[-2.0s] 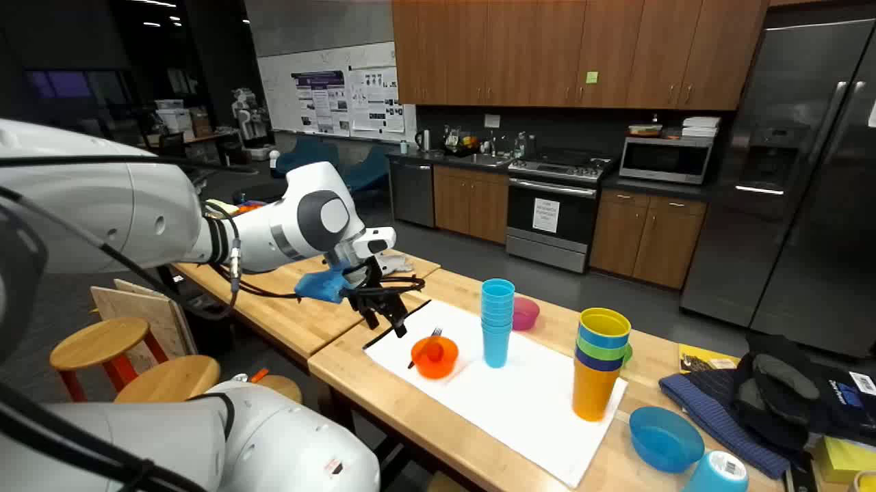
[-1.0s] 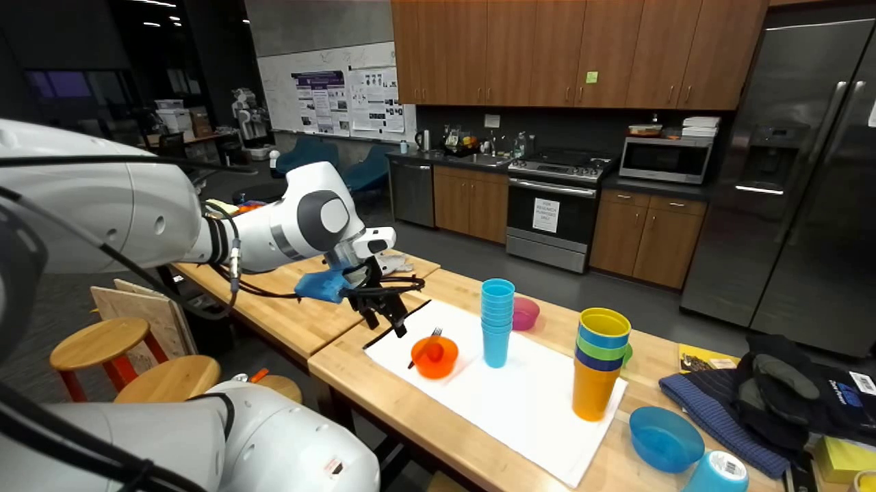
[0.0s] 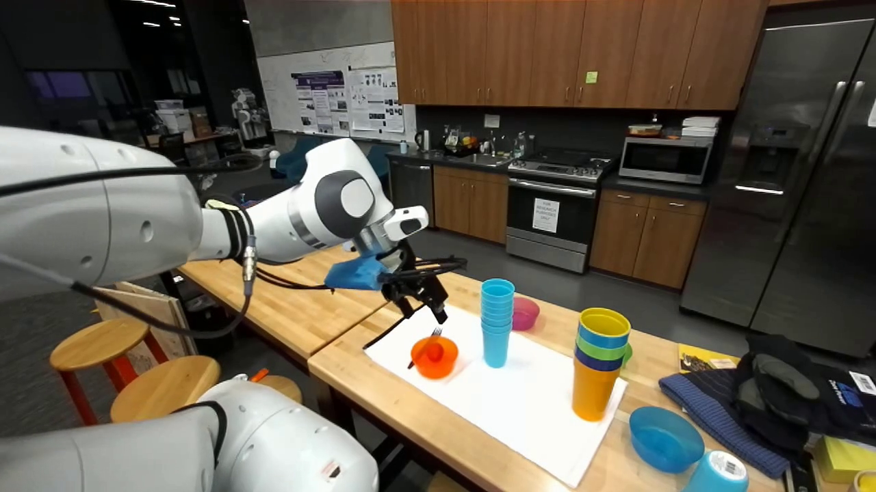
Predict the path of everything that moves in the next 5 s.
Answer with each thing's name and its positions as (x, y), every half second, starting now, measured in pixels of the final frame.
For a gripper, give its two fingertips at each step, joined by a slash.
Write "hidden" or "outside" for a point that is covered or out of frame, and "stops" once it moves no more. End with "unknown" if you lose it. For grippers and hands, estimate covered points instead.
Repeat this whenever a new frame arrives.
gripper: (446, 321)/(415, 317) (535, 317)/(486, 313) (585, 372)/(523, 355) (583, 367)/(521, 351) (602, 325)/(538, 320) (606, 314)/(546, 314) (610, 312)/(551, 312) (615, 311)/(556, 311) (613, 316)/(556, 316) (623, 302)/(570, 305) (617, 294)/(566, 297)

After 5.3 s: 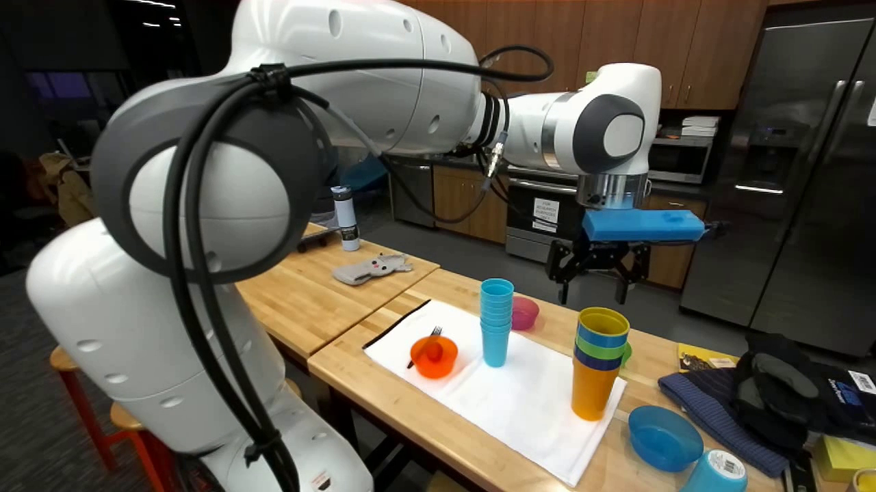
gripper: (618, 304)/(565, 305) (621, 316)/(567, 316) (619, 315)/(569, 319) (617, 312)/(569, 318) (613, 324)/(565, 327) (610, 329)/(562, 331) (601, 331)/(565, 333) (587, 334)/(579, 334) (585, 333)/(582, 334) (586, 333)/(582, 333) (590, 327)/(587, 328)

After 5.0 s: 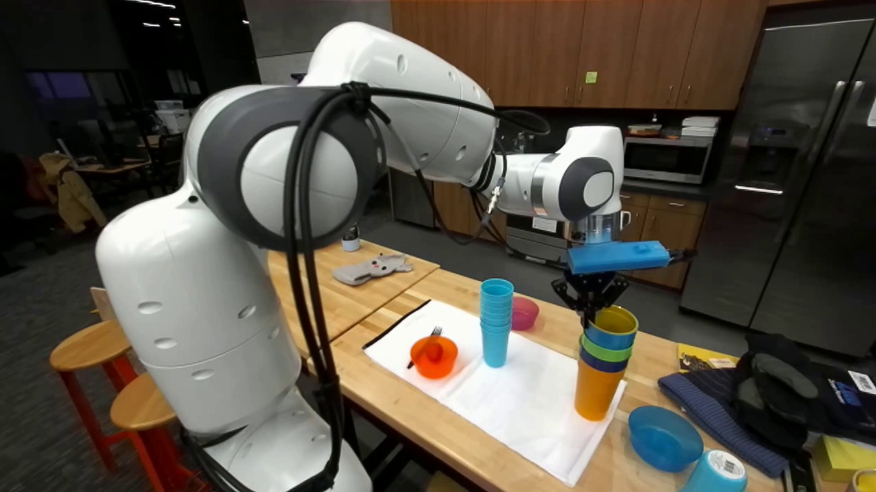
nested blue and yellow cups: (606, 346) (615, 324) (623, 303) (622, 285) (604, 274) (584, 265) (557, 281) (544, 309) (553, 327) (555, 335) (554, 338)
gripper: (590, 327)/(587, 328) (594, 316)/(591, 316) (604, 291)/(600, 292) (610, 268)/(606, 269) (597, 256)/(593, 256) (568, 244)/(564, 244) (542, 257)/(539, 257) (527, 287)/(523, 287) (540, 308)/(536, 309) (540, 320)/(537, 321) (539, 325)/(536, 326)

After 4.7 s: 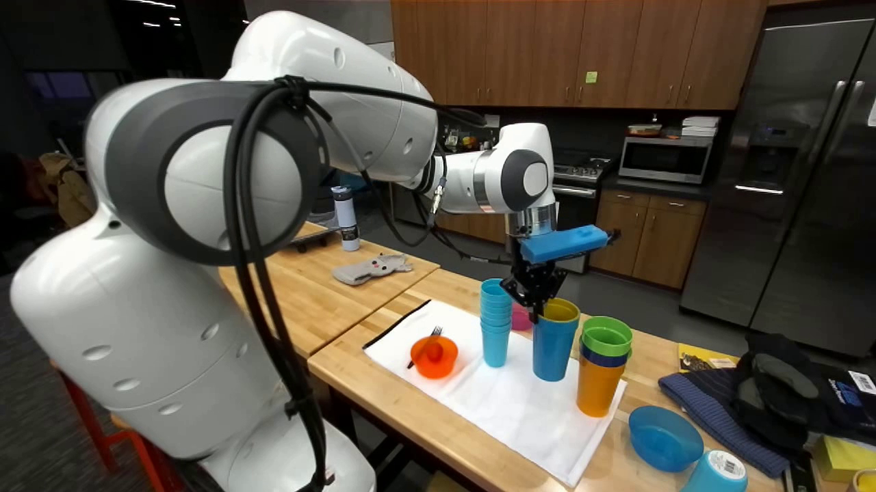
nested blue and yellow cups: (554, 338) (554, 337) (552, 336) (547, 342) (543, 347) (535, 358) stops
gripper: (539, 322)/(536, 323) (539, 324)/(536, 325) (536, 326)/(534, 327) (533, 331)/(531, 332) (534, 333)/(528, 336) (537, 332)/(525, 337) (537, 332)/(525, 337) (540, 331)/(523, 338) (564, 322)/(528, 336) (564, 310)/(526, 325) (590, 308)/(547, 323)

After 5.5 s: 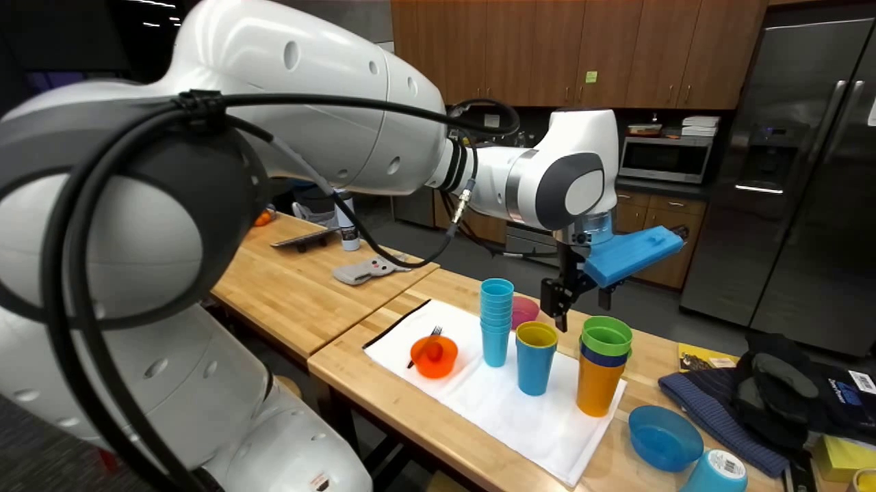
gripper: (603, 311)/(564, 331) (599, 320)/(567, 343) (607, 341)/(577, 363) (611, 337)/(582, 360) (610, 324)/(584, 347) (600, 334)/(573, 354) (599, 349)/(574, 364) (590, 361)/(582, 366) (587, 356)/(585, 358) stops

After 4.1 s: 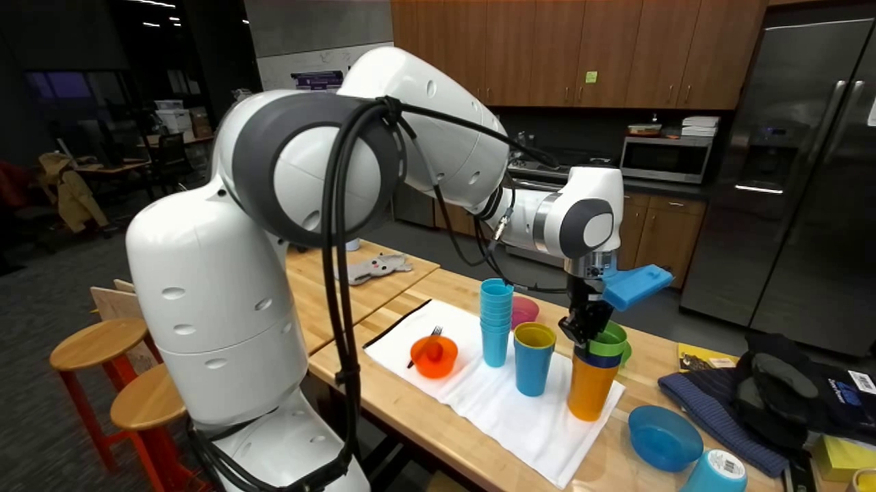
gripper: (587, 356)/(585, 358) (587, 355)/(584, 357) (591, 353)/(580, 359) (594, 348)/(574, 360) (598, 343)/(569, 359) (596, 346)/(567, 362) (595, 348)/(566, 364) (598, 341)/(568, 358) (593, 346)/(571, 359) (583, 355)/(579, 358) (583, 355)/(581, 356)

